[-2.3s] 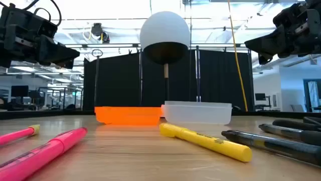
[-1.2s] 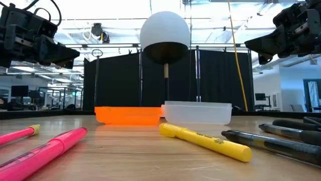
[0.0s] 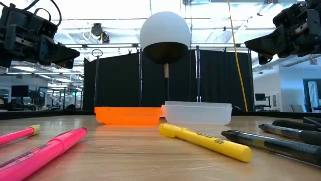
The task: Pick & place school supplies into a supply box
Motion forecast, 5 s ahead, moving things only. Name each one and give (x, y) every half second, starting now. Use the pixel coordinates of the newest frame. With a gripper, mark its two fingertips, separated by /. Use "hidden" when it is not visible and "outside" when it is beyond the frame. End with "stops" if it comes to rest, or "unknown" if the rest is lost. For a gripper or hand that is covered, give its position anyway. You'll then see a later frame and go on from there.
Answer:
robot's left gripper: (80, 54)/(77, 53) (80, 54)/(77, 53) (80, 54)/(77, 53) (80, 54)/(77, 53) (84, 52)/(82, 51) (86, 57)/(85, 54) (86, 63)/(85, 60) (76, 45)/(74, 40) (64, 56)/(65, 52) (19, 44)/(22, 38) outside
robot's right gripper: (246, 55)/(246, 55) (246, 55)/(246, 55) (246, 55)/(246, 55) (246, 55)/(246, 55) (246, 51)/(246, 51) (245, 47)/(245, 47) (246, 47)/(246, 47) (247, 55)/(247, 55) (246, 51)/(246, 51) (245, 50)/(245, 50) (241, 53)/(241, 53)

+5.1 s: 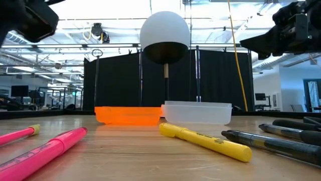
reddish pink eraser: hidden hidden hidden hidden hidden hidden (11, 106) (77, 57) (174, 42) (179, 71) (183, 95)
robot's left gripper: outside outside/(19, 86) outside/(8, 102) outside/(9, 115) outside/(7, 141) outside/(7, 142) outside (107, 49)/(109, 48) (177, 52)/(178, 51) (187, 78)/(188, 77) (183, 89)/(185, 89)

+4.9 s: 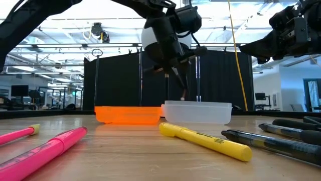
clear supply box with orange lid: (164, 114) (164, 114) (162, 113) (160, 113) (158, 114) (156, 114) stops
robot's left gripper: (185, 89)/(186, 89) (180, 89)/(181, 88) (179, 99)/(180, 99) (180, 102)/(183, 101) (184, 101)/(187, 101) (180, 104)/(194, 101) (181, 104)/(199, 99) (178, 67)/(190, 63) outside (119, 24)/(119, 24) (103, 57)/(103, 57)

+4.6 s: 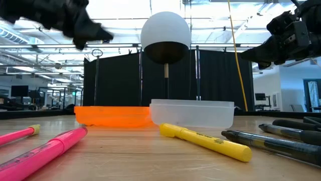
robot's left gripper: (114, 37)/(114, 37) (102, 57)/(102, 57) (103, 59)/(103, 59) (103, 57)/(103, 57) (102, 62)/(102, 61) stops
robot's right gripper: (242, 66)/(242, 66) (241, 51)/(241, 51) (232, 31)/(232, 31) (211, 1)/(211, 1) (256, 61)/(256, 61) (282, 89)/(289, 88) (277, 91)/(287, 91) (285, 92)/(304, 93) (303, 127)/outside (310, 149)/outside (304, 142)/(308, 142)

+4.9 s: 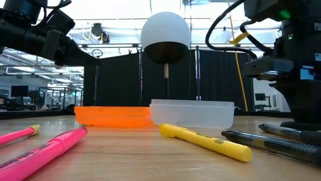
black scissors: (308, 126) (267, 109) (225, 91) (190, 81) (194, 92) hidden hidden hidden hidden hidden hidden
robot's right gripper: (316, 148)/(320, 147) (271, 109)/(274, 109) (205, 67)/(207, 69) (179, 82)/(182, 84) (190, 99)/(192, 101) (190, 104)/(192, 105) (185, 108)/(195, 112) (185, 72)/(195, 78) (260, 44)/(268, 51) outside outside

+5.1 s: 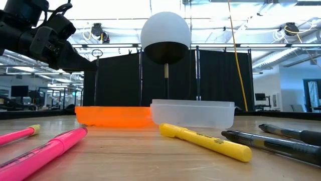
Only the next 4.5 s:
small dark stationery item: hidden hidden hidden hidden hidden hidden hidden hidden (319, 66) (267, 55)
robot's left gripper: (99, 67)/(99, 66) (101, 63)/(100, 62) (101, 61)/(101, 60) (103, 52)/(103, 50) (103, 58)/(103, 56) (101, 65)/(101, 64) stops
robot's right gripper: outside outside outside outside outside outside outside outside outside (260, 48)/(257, 48)

